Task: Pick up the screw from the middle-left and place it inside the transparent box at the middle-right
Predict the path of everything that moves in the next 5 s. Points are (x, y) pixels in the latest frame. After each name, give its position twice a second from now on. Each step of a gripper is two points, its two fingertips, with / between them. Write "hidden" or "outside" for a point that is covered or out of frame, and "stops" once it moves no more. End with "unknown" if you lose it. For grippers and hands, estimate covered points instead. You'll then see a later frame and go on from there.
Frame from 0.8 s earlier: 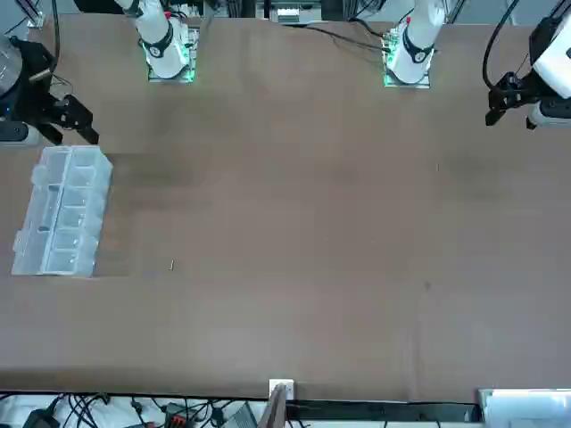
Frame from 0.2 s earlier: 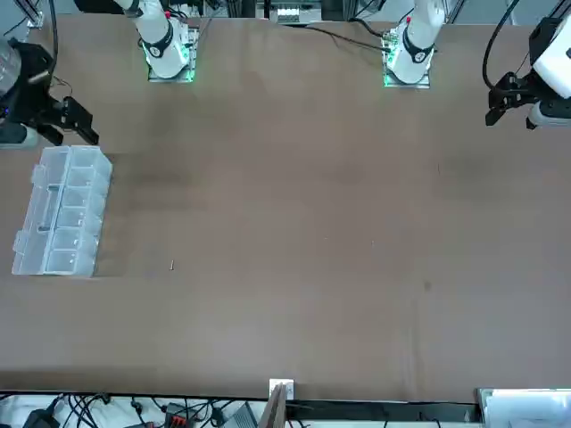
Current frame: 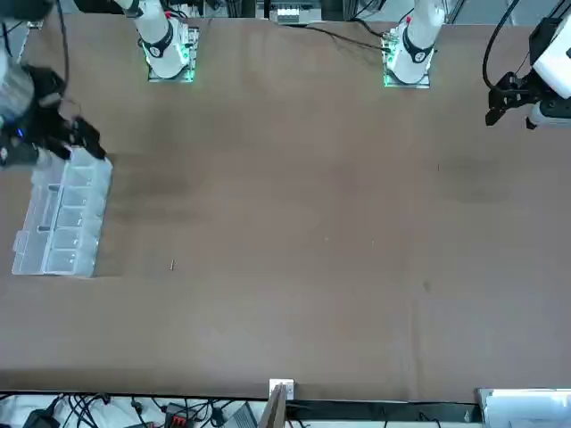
left gripper: (103, 158)/(68, 159) (140, 212)/(114, 210) (169, 256)/(152, 252) (176, 268)/(166, 264) (181, 268)/(171, 265) (181, 267)/(173, 265) stops

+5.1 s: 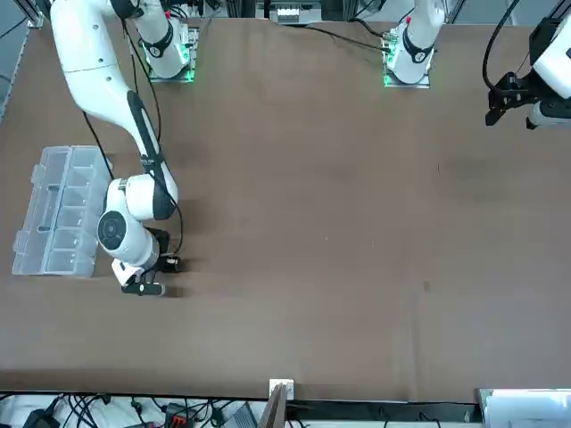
left gripper: (180, 270)/(175, 268) (179, 270)/(175, 269) (178, 270)/(176, 269) (166, 265)/(163, 264) (140, 256)/(137, 255) (114, 246)/(111, 245) (91, 232)/(87, 232) (72, 219)/(68, 221) (75, 216)/(63, 221) (75, 215)/(51, 223) (60, 212)/(29, 220)

